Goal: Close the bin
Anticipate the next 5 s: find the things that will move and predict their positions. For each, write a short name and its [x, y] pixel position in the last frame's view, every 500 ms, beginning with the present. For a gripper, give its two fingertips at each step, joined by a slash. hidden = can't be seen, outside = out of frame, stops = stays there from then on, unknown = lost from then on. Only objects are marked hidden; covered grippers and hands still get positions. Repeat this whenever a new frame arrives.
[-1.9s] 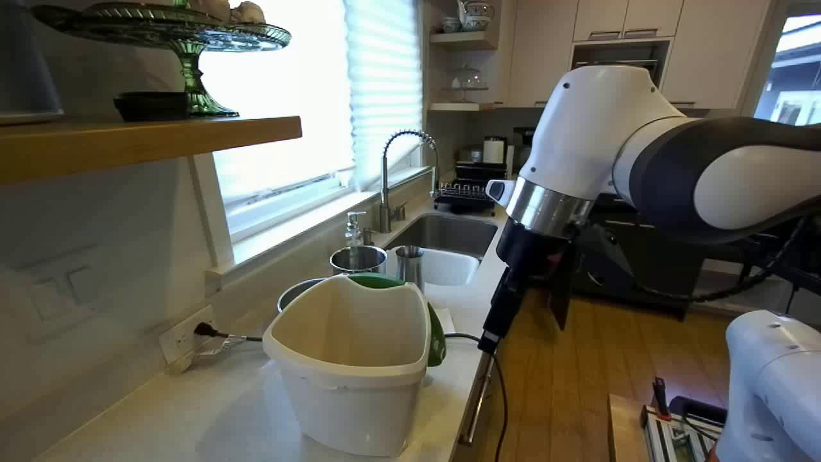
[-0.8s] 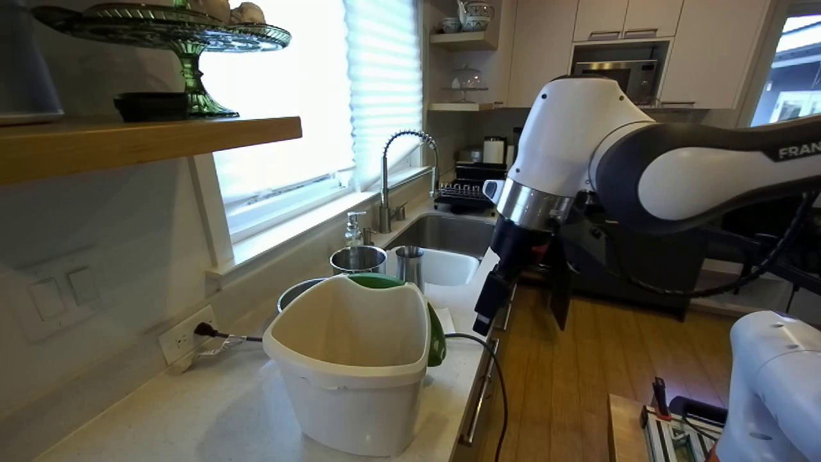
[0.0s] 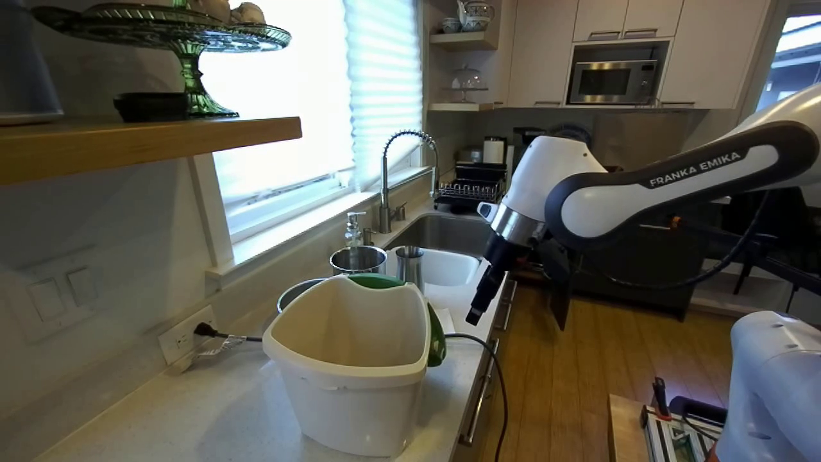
white plastic bin: [350, 364] [350, 364] [350, 364] [350, 364] [350, 364] [350, 364] [350, 364] [353, 363] [357, 361] [362, 360] [367, 357]
gripper: [480, 302]/[472, 323] [478, 303]/[470, 322] [458, 300]/[456, 324] [441, 303]/[445, 331] [433, 301]/[438, 331] [428, 309]/[434, 340] [425, 308]/[432, 339] [424, 301]/[430, 332] [423, 290]/[427, 321] [421, 276]/[422, 308] [424, 282]/[425, 309]

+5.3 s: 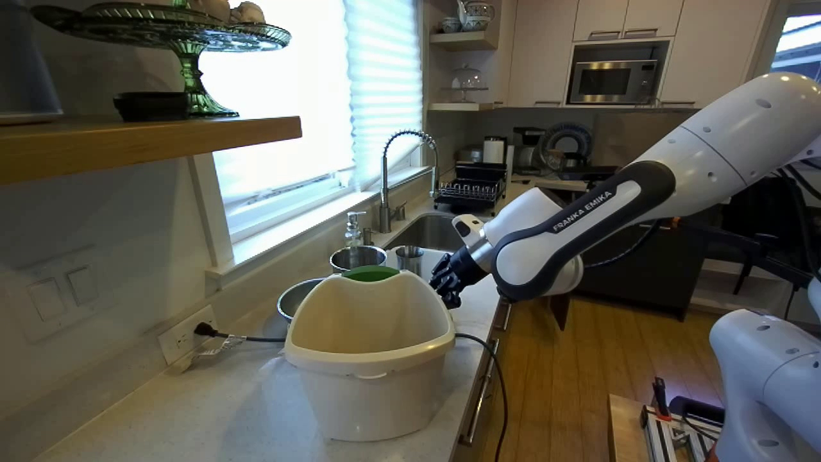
white plastic bin: [371, 355] [357, 352] [343, 349] [337, 355] [332, 361] stops
gripper: [423, 294]/[424, 308] [420, 307]/[420, 312] [419, 311]/[420, 316] [419, 310]/[420, 316] [419, 293]/[421, 299] [420, 281]/[423, 287] [433, 288]/[445, 313] [438, 303]/[453, 338] [429, 310]/[440, 343] [416, 311]/[425, 345] [413, 330]/[416, 344]

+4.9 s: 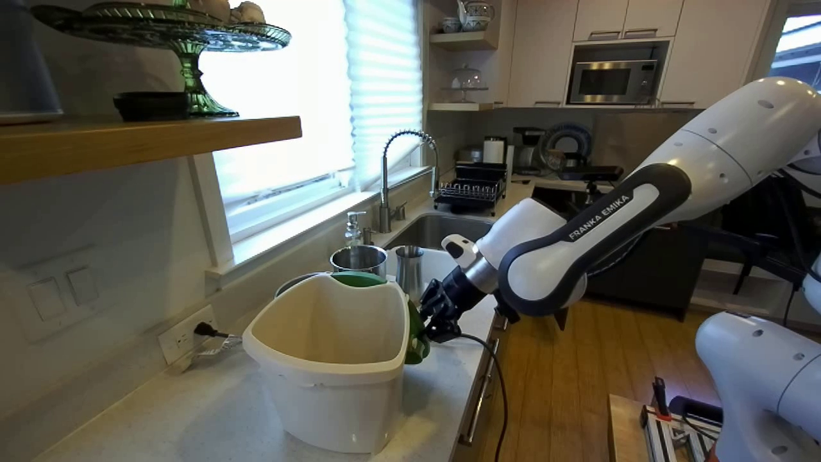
white plastic bin: [331, 362] [330, 364] [333, 365] [337, 366] [346, 364] [356, 363] [367, 361] [373, 363] [381, 362] stops
green bin lid: [364, 320] [362, 318] [363, 314] [364, 309] [370, 303] [377, 296] [384, 290] [390, 278] [395, 266] [396, 260] [397, 255]
gripper: [413, 328]/[417, 344] [412, 335]/[413, 339] [413, 331]/[414, 335] [417, 321]/[418, 325] [423, 305]/[425, 309] [432, 288]/[434, 292] [444, 283]/[446, 287] [440, 273]/[442, 277] [443, 261]/[446, 265] [446, 255]/[448, 259] [443, 250]/[446, 254]

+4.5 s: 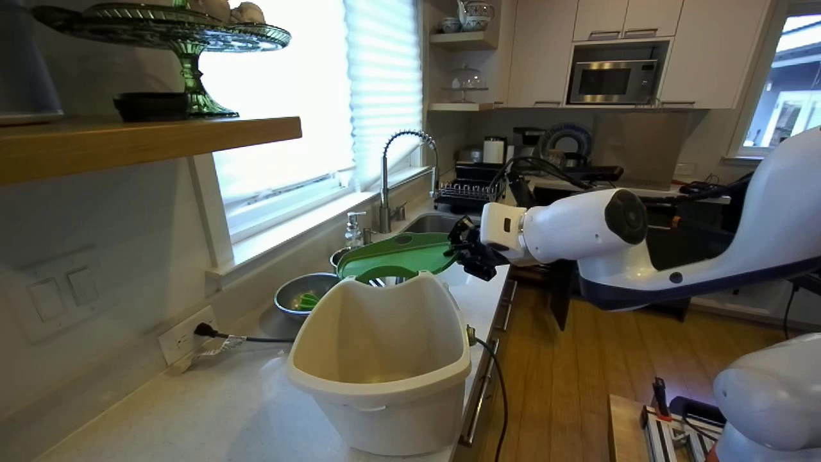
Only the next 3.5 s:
green bin lid: [396, 259] [397, 255] [398, 251] [398, 242] [398, 236] [393, 233] [386, 229] [385, 226]
gripper: [445, 255]/[447, 259] [444, 250]/[446, 254] [445, 247]/[447, 251] [443, 238]/[446, 242] [445, 227]/[448, 230] [439, 230]/[441, 232] [430, 219]/[433, 220] [429, 218]/[432, 218]

